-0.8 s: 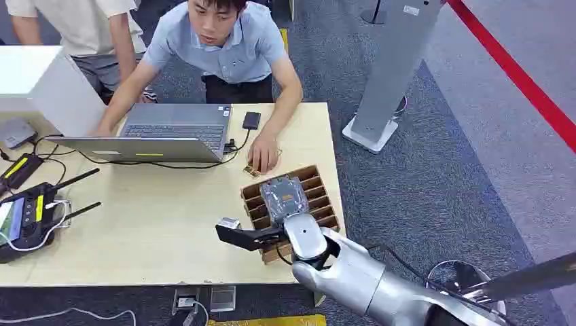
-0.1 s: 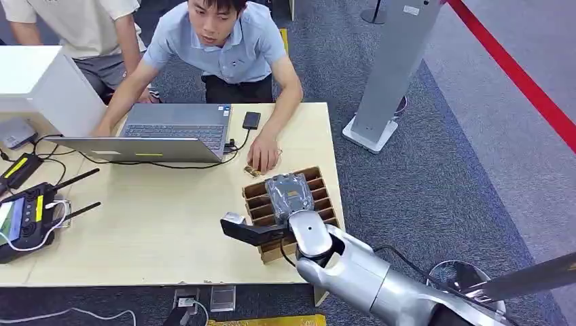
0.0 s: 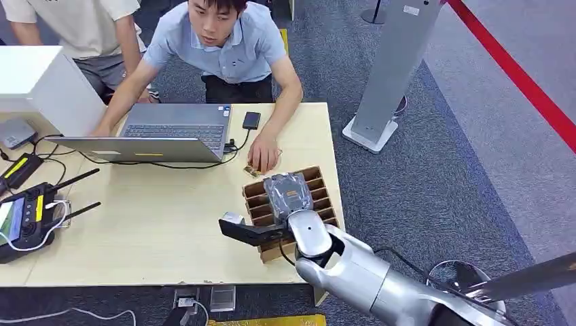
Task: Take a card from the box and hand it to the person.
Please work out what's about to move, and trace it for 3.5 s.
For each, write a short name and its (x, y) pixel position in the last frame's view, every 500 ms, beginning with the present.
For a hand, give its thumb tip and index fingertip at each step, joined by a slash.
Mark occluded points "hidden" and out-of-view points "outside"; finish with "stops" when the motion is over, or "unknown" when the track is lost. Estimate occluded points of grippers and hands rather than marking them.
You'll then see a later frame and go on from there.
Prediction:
thin gold card: hidden hidden (270, 142) (282, 131) (281, 139) (273, 150) (266, 162) (262, 168)
right robot hand: (272, 198)/(272, 188) (271, 171)/(271, 162) (277, 147)/(278, 139) (289, 138)/(290, 130) (289, 145)/(295, 130) (289, 156)/(307, 124) (288, 167)/(318, 117) (287, 174)/(325, 113)
human hand on the left: (249, 161)/(256, 170) (249, 161)/(255, 170) (252, 160)/(258, 169) (261, 156)/(271, 156) (265, 150)/(279, 142) (259, 153)/(271, 150) (253, 157)/(264, 159) (249, 159)/(259, 164)

